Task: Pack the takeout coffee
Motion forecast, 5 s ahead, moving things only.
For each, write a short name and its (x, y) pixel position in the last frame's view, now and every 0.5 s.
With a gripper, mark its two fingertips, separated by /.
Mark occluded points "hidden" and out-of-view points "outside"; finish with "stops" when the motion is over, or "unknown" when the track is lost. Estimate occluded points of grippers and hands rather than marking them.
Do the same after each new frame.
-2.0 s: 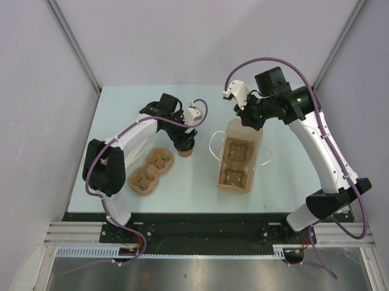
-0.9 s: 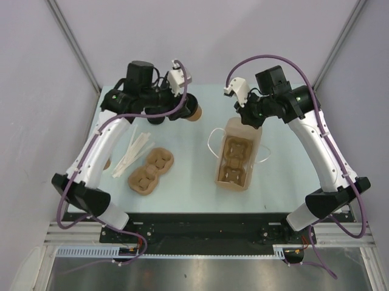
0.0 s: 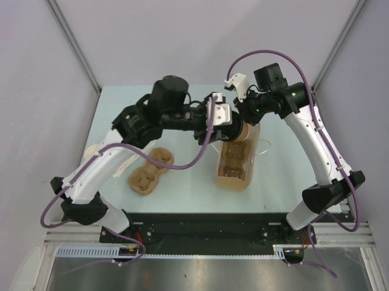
brown coffee cup with black lid: (235, 129) (236, 142) hidden hidden hidden hidden hidden hidden hidden (198, 158) (204, 159)
brown paper bag with white handles: (237, 153) (236, 153) (233, 155) (221, 158) (217, 159) (218, 158) (216, 158) (211, 158) (206, 159) (202, 164) (202, 164)
brown pulp cup carrier: (234, 160) (234, 161) hidden hidden hidden hidden hidden hidden (208, 161) hidden hidden
robot's left gripper: (227, 115)/(229, 137) (240, 128)/(240, 147) (232, 142)/(231, 159) (216, 133)/(214, 150) (211, 138)/(209, 155) (212, 138)/(209, 155) (208, 138)/(207, 155) (198, 148)/(198, 164) (196, 153)/(197, 169) (194, 153)/(197, 169) (203, 154)/(205, 170)
robot's right gripper: (241, 120)/(241, 120) (238, 119)/(238, 119) (245, 118)/(245, 118) (243, 136)/(243, 136) (239, 127)/(247, 120) (226, 127)/(229, 115) (225, 122)/(225, 122) (227, 133)/(227, 133) (221, 140)/(221, 140) (214, 145)/(214, 145) (214, 145)/(214, 145)

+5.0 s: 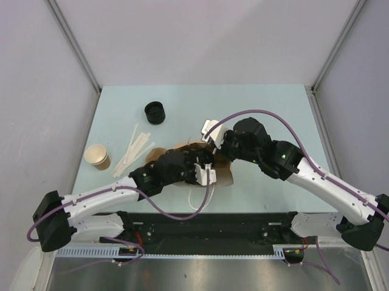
brown paper bag with white handles: (202, 164) (199, 164) (197, 163) (198, 163) (198, 163) (199, 159) (203, 147) stops
robot's left gripper: (203, 154)/(205, 170) (209, 151)/(211, 167) (212, 150)/(214, 167) (211, 153)/(212, 169) (210, 156)/(210, 172) (212, 153)/(212, 169) (213, 147)/(213, 162) (216, 144)/(215, 159) (216, 144)/(216, 159) (215, 142)/(215, 160) (212, 140)/(213, 161)
robot's right gripper: (214, 145)/(214, 145) (214, 145)/(214, 145) (213, 145)/(213, 145) (214, 143)/(214, 143) (213, 142)/(213, 142) (215, 140)/(215, 140) (219, 126)/(219, 126) (220, 122)/(220, 122) stops

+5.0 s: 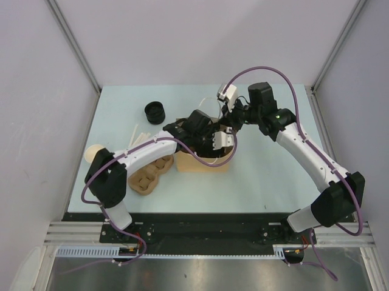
brown paper bag with white handles: (204, 145) (204, 147) (204, 147) (203, 146) (203, 143) (203, 141) (204, 139) stops
robot's left gripper: (212, 140)/(213, 161) (212, 135)/(214, 156) (211, 129)/(214, 151) (207, 132)/(211, 153) (207, 132)/(209, 145) (205, 117)/(207, 126) (197, 102)/(200, 105) (144, 104)/(149, 105) (131, 128)/(136, 128) (131, 127)/(136, 127) (133, 132)/(136, 132)
robot's right gripper: (219, 122)/(219, 122) (219, 123)/(219, 123) (219, 123)/(219, 123) (217, 119)/(217, 119) (220, 121)/(220, 121) (221, 122)/(221, 122) (221, 122)/(221, 122) (220, 121)/(222, 117) (219, 120)/(227, 108) (220, 118)/(233, 101) (224, 115)/(237, 98)

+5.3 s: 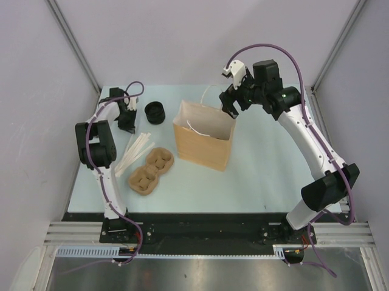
brown paper bag with white handles: (204, 136) (204, 136) (204, 136) (204, 136) (204, 136) (204, 136) (204, 136) (204, 136) (204, 136) (204, 136) (210, 123)
white wrapped straw: (129, 143) (123, 115) (144, 65) (191, 84) (206, 102) (210, 120) (214, 133) (216, 136) (216, 136) (216, 136) (218, 126)
robot's left gripper: (134, 132)/(134, 132) (130, 100)/(130, 100) (144, 48)/(144, 48) (200, 65)/(200, 65) (212, 100)/(212, 100) (209, 114)/(209, 114) (207, 110)/(209, 117) (193, 85)/(200, 100) (172, 76)/(183, 92) (171, 80)/(182, 96) (170, 80)/(182, 95)
robot's right gripper: (223, 109)/(237, 92) (222, 98)/(237, 81) (216, 74)/(232, 56) (218, 80)/(234, 64) (232, 86)/(249, 74) (234, 87)/(250, 76) (234, 90)/(249, 79) (227, 106)/(238, 93) (215, 117)/(223, 106) (216, 117)/(219, 112) (223, 110)/(223, 110)

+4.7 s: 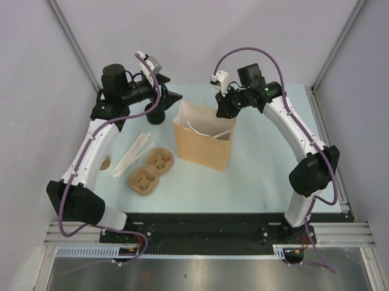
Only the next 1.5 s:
brown paper bag with white handles: (204, 136) (213, 118) (219, 106) (222, 105)
white wrapped straw: (216, 136) (219, 122) (224, 112) hidden
robot's left gripper: (171, 80)/(182, 95) (169, 80)/(181, 95) (164, 81)/(177, 93) (153, 75)/(168, 85)
robot's right gripper: (217, 116)/(218, 114) (228, 102)/(228, 102) (236, 90)/(236, 90) (232, 91)/(247, 85)

